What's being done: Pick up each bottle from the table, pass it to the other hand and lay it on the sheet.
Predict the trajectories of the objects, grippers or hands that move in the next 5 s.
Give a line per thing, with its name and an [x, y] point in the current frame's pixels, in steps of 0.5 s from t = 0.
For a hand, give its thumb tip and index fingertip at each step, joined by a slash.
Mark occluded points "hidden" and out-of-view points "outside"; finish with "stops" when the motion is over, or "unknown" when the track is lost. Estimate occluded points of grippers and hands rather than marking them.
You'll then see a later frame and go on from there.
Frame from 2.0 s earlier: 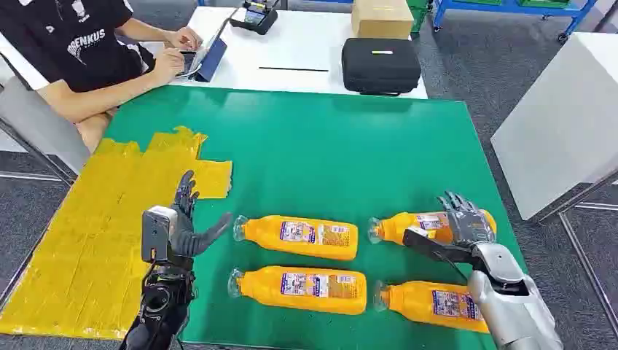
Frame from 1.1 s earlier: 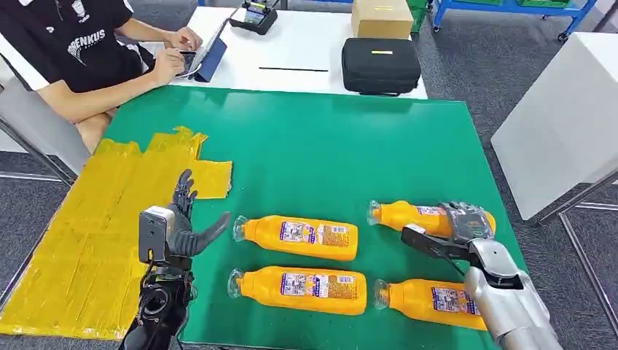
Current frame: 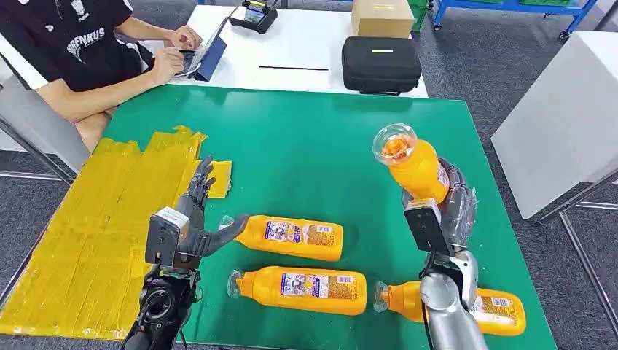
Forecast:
orange juice bottle: [421, 172] [374, 166] [326, 161] [286, 173] [266, 186] [260, 189] [259, 188] [258, 186] [256, 185] [240, 182] [172, 164]
left robot hand: [246, 218]/[210, 157] [264, 214]/[234, 145] [282, 210]/[257, 134] [285, 207]/[258, 129] [282, 203]/[253, 125] [280, 202]/[253, 127] [279, 202]/[260, 137] [278, 199]/[268, 150] [277, 198]/[268, 155] [259, 188]/[249, 150] [205, 162]/[172, 129]
right robot hand: [407, 196]/[439, 160] [356, 191]/[396, 162] [306, 186]/[353, 165] [278, 202]/[313, 170] [265, 220]/[290, 175] [258, 225]/[283, 179] [257, 225]/[282, 180] [256, 225]/[282, 179] [254, 225]/[281, 178] [250, 222]/[279, 158] [274, 217]/[316, 148]

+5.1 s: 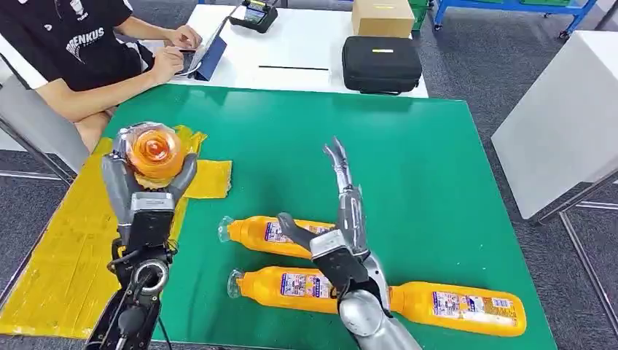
orange juice bottle: [156, 160] [164, 161] [160, 175] [156, 190] [157, 197] [161, 199] [160, 203] [160, 201] [161, 201] [167, 175] [177, 132]
left robot hand: [193, 157]/[154, 125] [214, 176]/[212, 138] [211, 188]/[209, 154] [208, 200]/[205, 169] [209, 207]/[204, 174] [214, 209]/[204, 172] [212, 197]/[198, 145] [209, 186]/[184, 126] [221, 185]/[177, 116] [228, 185]/[177, 109] [229, 185]/[179, 106]
right robot hand: [281, 216]/[325, 147] [295, 209]/[349, 142] [293, 213]/[343, 145] [291, 218]/[338, 149] [287, 219]/[331, 149] [282, 219]/[321, 148] [286, 229]/[308, 160] [297, 237]/[305, 174] [303, 248]/[301, 190] [303, 250]/[299, 202] [304, 249]/[299, 209]
human hand on the left: [179, 52]/[183, 61] [178, 52]/[182, 61] [178, 52]/[182, 61] [178, 52]/[182, 61] [178, 53]/[183, 61] [179, 53]/[184, 62] [179, 52]/[184, 61] [176, 50]/[181, 57] [150, 115]/[141, 134] [137, 146]/[129, 169] [140, 122]/[150, 139]

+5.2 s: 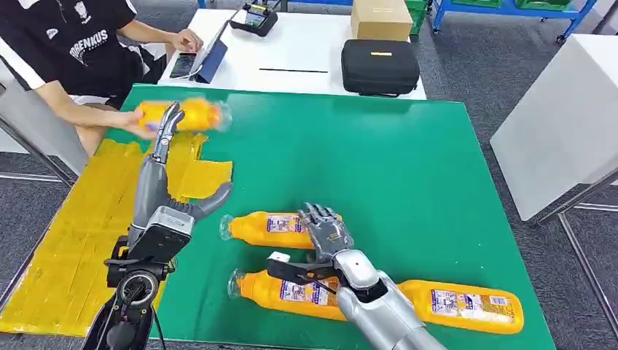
orange juice bottle: [181, 115] [190, 74] [200, 72] stops
orange juice bottle: [283, 230] [286, 228] [293, 198] [307, 174] [311, 161] [295, 164] [270, 174] [245, 184] [236, 183] [227, 182] [184, 164]
left robot hand: [230, 185]/[180, 104] [231, 185]/[180, 104] [244, 207]/[210, 125] [248, 209]/[235, 136] [238, 187]/[232, 128] [240, 185]/[232, 127] [241, 186]/[233, 125] [241, 188]/[235, 124] [238, 188]/[233, 134] [234, 188]/[232, 145] [209, 167]/[188, 127]
right robot hand: [304, 248]/[299, 212] [309, 247]/[306, 210] [311, 232]/[319, 188] [321, 215]/[341, 170] [323, 205]/[349, 160] [311, 207]/[334, 161] [290, 216]/[310, 168] [269, 225]/[287, 174] [262, 225]/[277, 173] [254, 225]/[267, 172] [271, 220]/[301, 159]
human hand on the left: [142, 113]/[158, 127] [187, 94]/[207, 106] [196, 91]/[216, 105] [172, 72]/[181, 81] [182, 74]/[190, 82] [183, 76]/[192, 85] [183, 76]/[192, 85] [183, 76]/[192, 85] [183, 75]/[191, 84] [182, 74]/[190, 83] outside

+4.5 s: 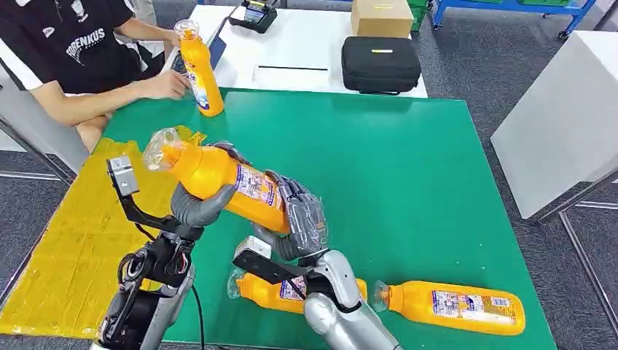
orange juice bottle: [227, 182] [184, 164] [151, 150] [158, 153] [166, 169] [174, 184] [186, 187] [200, 175] [196, 171] [187, 144] [178, 117]
left robot hand: [234, 188]/[232, 145] [209, 167]/[188, 127] [190, 151]/[154, 113] [195, 156]/[163, 119] [202, 175]/[183, 141] [209, 194]/[203, 163] [214, 207]/[212, 173] [219, 207]/[212, 164] [227, 201]/[221, 154] [215, 192]/[194, 142] [202, 183]/[166, 130]
right robot hand: [254, 225]/[267, 172] [271, 220]/[301, 159] [287, 215]/[332, 147] [297, 215]/[348, 145] [295, 215]/[344, 145] [292, 215]/[339, 144] [282, 227]/[319, 154] [266, 257]/[277, 183] [273, 294]/[260, 226] [293, 304]/[278, 244] [313, 315]/[297, 262]
human hand on the left: [182, 74]/[190, 83] outside outside outside outside outside outside [120, 43]/[126, 45] [181, 139]/[177, 157] [174, 124]/[186, 141] [168, 109]/[195, 124]
human hand on the right: [181, 46]/[193, 45] [181, 46]/[193, 45] [181, 46]/[193, 45] [181, 46]/[193, 45] [181, 46]/[193, 45] [181, 46]/[193, 45] [178, 48]/[192, 46] [173, 52]/[187, 48] [169, 55]/[183, 52] [166, 57]/[179, 58] [163, 59]/[174, 64]

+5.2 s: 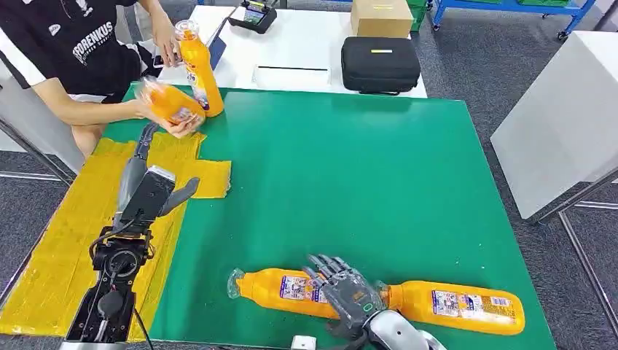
orange juice bottle: [174, 106] [182, 97] [187, 97] stops
orange juice bottle: [300, 292] [300, 289] [303, 275] [306, 241] [308, 207] [309, 171] [298, 166] [286, 173] [273, 182] [248, 189] [242, 190]
left robot hand: [197, 180]/[154, 126] [198, 181]/[155, 126] [205, 181]/[162, 125] [218, 190]/[178, 126] [239, 200]/[210, 132] [267, 209]/[253, 141] [268, 206]/[261, 145] [266, 202]/[256, 143] [264, 200]/[261, 134] [263, 204]/[265, 133] [258, 205]/[267, 150]
right robot hand: [321, 319]/[304, 269] [321, 315]/[308, 263] [322, 304]/[309, 256] [323, 277]/[323, 226] [321, 248]/[336, 195] [317, 216]/[348, 164] [309, 212]/[342, 160] [300, 220]/[326, 165] [289, 225]/[310, 171] [273, 232]/[285, 176] [270, 236]/[279, 179]
human hand on the left: [165, 102]/[198, 118] [171, 101]/[199, 118] [174, 104]/[200, 126] [176, 111]/[198, 130] [176, 118]/[193, 133] [174, 124]/[187, 137] [175, 133]/[180, 142] stops
human hand on the right: [162, 60]/[173, 66] [175, 50]/[187, 51] [180, 46]/[193, 46] [179, 45]/[192, 45] [178, 44]/[191, 44] [177, 43]/[190, 43] [136, 14]/[148, 16] outside outside outside outside

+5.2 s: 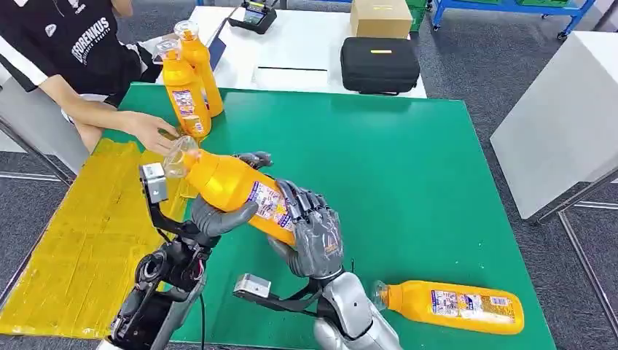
orange juice bottle: [239, 190] [225, 190] [185, 170] [171, 169] [171, 174] [175, 188] [167, 205] [172, 206] [178, 207] stops
left robot hand: [256, 205]/[268, 157] [240, 197]/[241, 160] [211, 167]/[198, 141] [193, 198]/[193, 145] [194, 199]/[195, 149] [205, 204]/[207, 167] [199, 216]/[200, 183] [217, 211]/[210, 168] [234, 206]/[219, 154] [240, 228]/[226, 161] [240, 237]/[226, 165]
right robot hand: [268, 238]/[277, 181] [257, 239]/[264, 179] [267, 248]/[313, 174] [305, 236]/[347, 176] [307, 236]/[348, 174] [304, 239]/[343, 174] [299, 243]/[338, 177] [303, 267]/[326, 197] [306, 291]/[313, 216] [357, 316]/[356, 247] [388, 323]/[390, 255]
human hand on the right: outside outside outside outside outside [191, 29]/[203, 28] [190, 32]/[202, 31] [182, 37]/[196, 37] [175, 42]/[190, 42] stops

